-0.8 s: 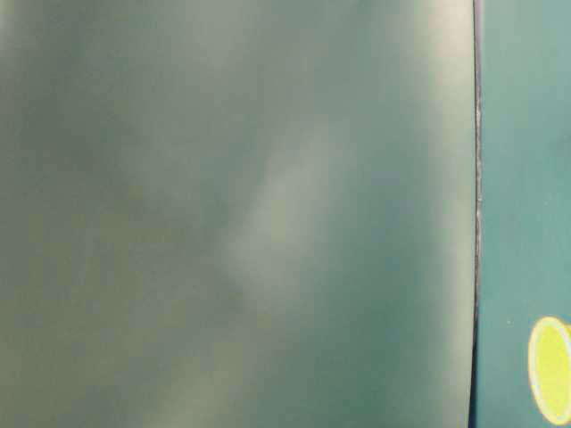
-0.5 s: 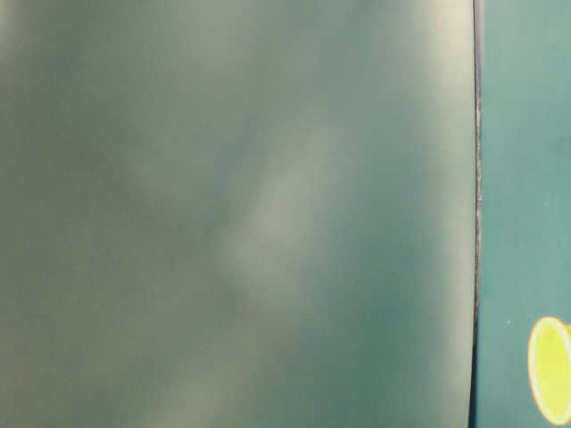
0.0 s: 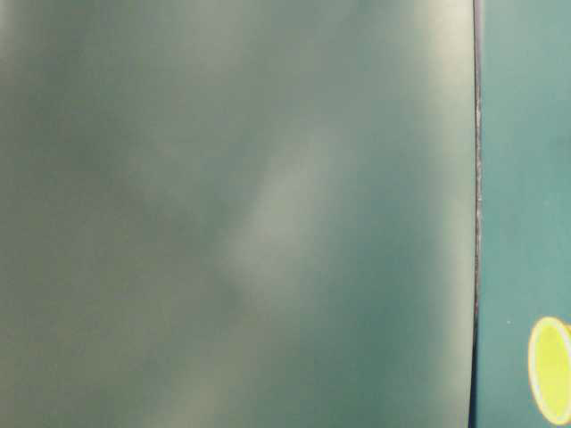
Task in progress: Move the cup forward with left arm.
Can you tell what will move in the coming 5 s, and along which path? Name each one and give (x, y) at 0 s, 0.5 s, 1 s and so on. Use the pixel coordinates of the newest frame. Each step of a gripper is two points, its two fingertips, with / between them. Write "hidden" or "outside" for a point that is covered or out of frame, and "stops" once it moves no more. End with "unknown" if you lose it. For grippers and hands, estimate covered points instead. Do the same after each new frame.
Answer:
yellow cup: (552, 370) (552, 370) (552, 370) (552, 370) (552, 370) (552, 362) (553, 357) hidden hidden hidden hidden
black robot gripper: outside outside outside outside (560, 399)/(569, 426) (566, 366)/(569, 411) (568, 356)/(569, 398) outside outside outside outside

